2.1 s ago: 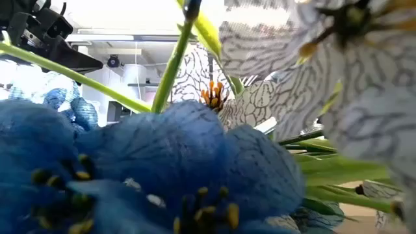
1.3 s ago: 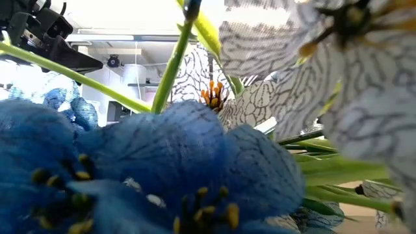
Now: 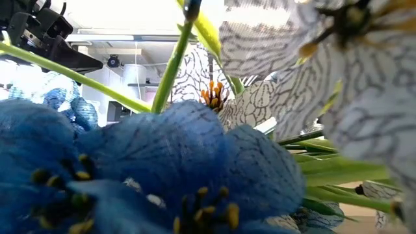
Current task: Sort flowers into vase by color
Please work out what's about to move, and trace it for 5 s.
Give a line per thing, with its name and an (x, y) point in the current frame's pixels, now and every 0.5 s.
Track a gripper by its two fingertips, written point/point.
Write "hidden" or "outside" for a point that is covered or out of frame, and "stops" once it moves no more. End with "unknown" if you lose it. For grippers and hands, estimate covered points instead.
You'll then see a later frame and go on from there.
robot's left gripper: (102, 66)/(102, 66) (107, 68)/(107, 68) (111, 59)/(111, 59) (118, 50)/(118, 50) (163, 60)/(165, 54) (202, 103)/(209, 98) (217, 134)/(225, 131) (215, 148)/(223, 147) (215, 148)/(219, 148) (219, 129)/(219, 129) (213, 125)/(216, 124)
robot's right gripper: (329, 63)/(329, 63) (321, 68)/(321, 68) (320, 55)/(320, 55) (315, 70)/(315, 70) (298, 61)/(298, 62) (298, 82)/(298, 82) (297, 84)/(304, 92) (302, 90)/(308, 96) (302, 90)/(308, 95) (299, 87)/(304, 93) (294, 83)/(303, 92)

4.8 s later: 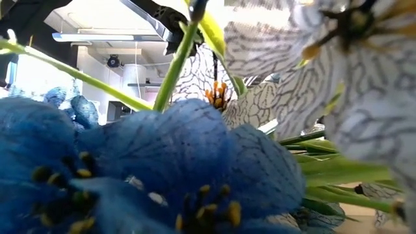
robot's left gripper: (215, 122)/(216, 121) (213, 130)/(217, 129) (211, 146)/(214, 146) (210, 137)/(210, 136) (230, 84)/(230, 84) (249, 38)/(249, 38) (254, 29)/(254, 29) (260, 31)/(260, 31) (262, 35)/(262, 34) (262, 39)/(263, 34) (247, 51)/(250, 43)
robot's right gripper: (294, 82)/(301, 90) (294, 83)/(303, 92) (295, 83)/(304, 92) (295, 83)/(304, 92) (286, 67)/(293, 79) (265, 28)/(271, 43) (263, 17)/(267, 37) (264, 29)/(266, 36) (265, 32)/(265, 33) (267, 38)/(267, 38) (288, 79)/(288, 79)

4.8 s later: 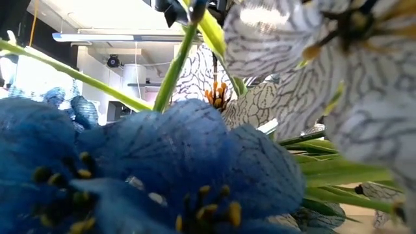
white artificial flower bunch: (320, 102) (320, 102) (320, 102) (320, 102) (320, 102) (320, 102) (323, 105) (324, 107) stops
robot's left gripper: (254, 49)/(257, 40) (234, 58)/(237, 51) (211, 78)/(214, 74) (210, 79)/(213, 75) (210, 79)/(213, 75) (196, 85)/(199, 82) (168, 81)/(171, 78) (134, 102)/(137, 98) (210, 83)/(213, 76) (269, 105)/(274, 100) (307, 132)/(312, 129)
robot's right gripper: (275, 58)/(275, 58) (296, 85)/(296, 85) (310, 73)/(310, 73) (311, 72)/(311, 72) (312, 81)/(312, 81) (306, 93)/(316, 94) (305, 64)/(323, 67) (284, 41)/(299, 52) (289, 35)/(306, 53) (311, 33)/(331, 51) (319, 29)/(339, 48)

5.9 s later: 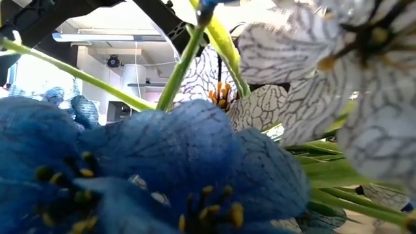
robot's left gripper: (303, 160)/(307, 160) (302, 152)/(306, 152) (310, 142)/(314, 141) (303, 167)/(305, 167) (284, 127)/(284, 127) (253, 35)/(253, 35) outside outside (233, 30)/(237, 24) (229, 41)/(232, 35) (218, 75)/(221, 71)
robot's right gripper: (327, 26)/(346, 46) (327, 26)/(347, 46) (329, 27)/(350, 47) (327, 25)/(349, 46) (302, 8)/(317, 28) (299, 0)/(314, 20) outside/(292, 0) outside (307, 34)/(307, 34) (321, 52)/(321, 52) (310, 73)/(310, 73)

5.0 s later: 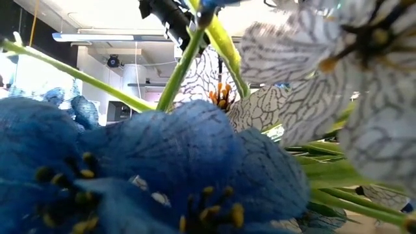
blue artificial flower bunch: (150, 157) (150, 157) (150, 157) (150, 157) (150, 157) (150, 157) (150, 157) (150, 157) (150, 157) (170, 153) (219, 143)
white artificial flower bunch: (327, 109) (327, 109) (327, 109) (327, 109) (327, 109) (327, 109) (327, 109) (327, 109) (327, 109) (329, 111) (336, 116)
robot's left gripper: (218, 75)/(221, 71) (219, 75)/(222, 70) (220, 73)/(223, 68) (202, 54)/(204, 49) (203, 51)/(205, 45) (200, 52)/(200, 47) (189, 32)/(182, 25) (188, 55)/(173, 49) (175, 136)/(154, 136) (200, 143)/(178, 149) (193, 174)/(177, 179)
robot's right gripper: (310, 73)/(310, 73) (308, 82)/(308, 82) (306, 92)/(309, 92) (302, 69)/(321, 72) (299, 91)/(318, 93) (313, 73)/(334, 79) (329, 35)/(349, 50) outside/(347, 19) outside/(366, 23) outside outside

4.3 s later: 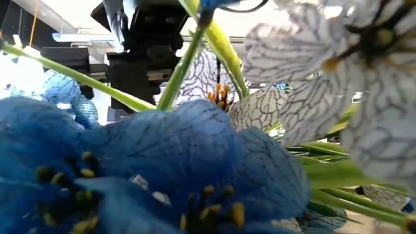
blue artificial flower bunch: (150, 157) (199, 147) (248, 138) (303, 127) (338, 120) hidden hidden hidden hidden hidden hidden
white artificial flower bunch: (327, 109) (333, 114) (340, 119) (313, 127) (276, 139) (255, 149) stops
robot's left gripper: (193, 137)/(172, 142) (191, 173)/(168, 179) (162, 147)/(161, 147) outside outside outside outside outside outside outside (226, 3)/outside
robot's right gripper: outside/(400, 12) outside outside outside/(372, 10) outside/(361, 8) outside outside outside outside (284, 30)/(284, 30) (298, 69)/(298, 69)

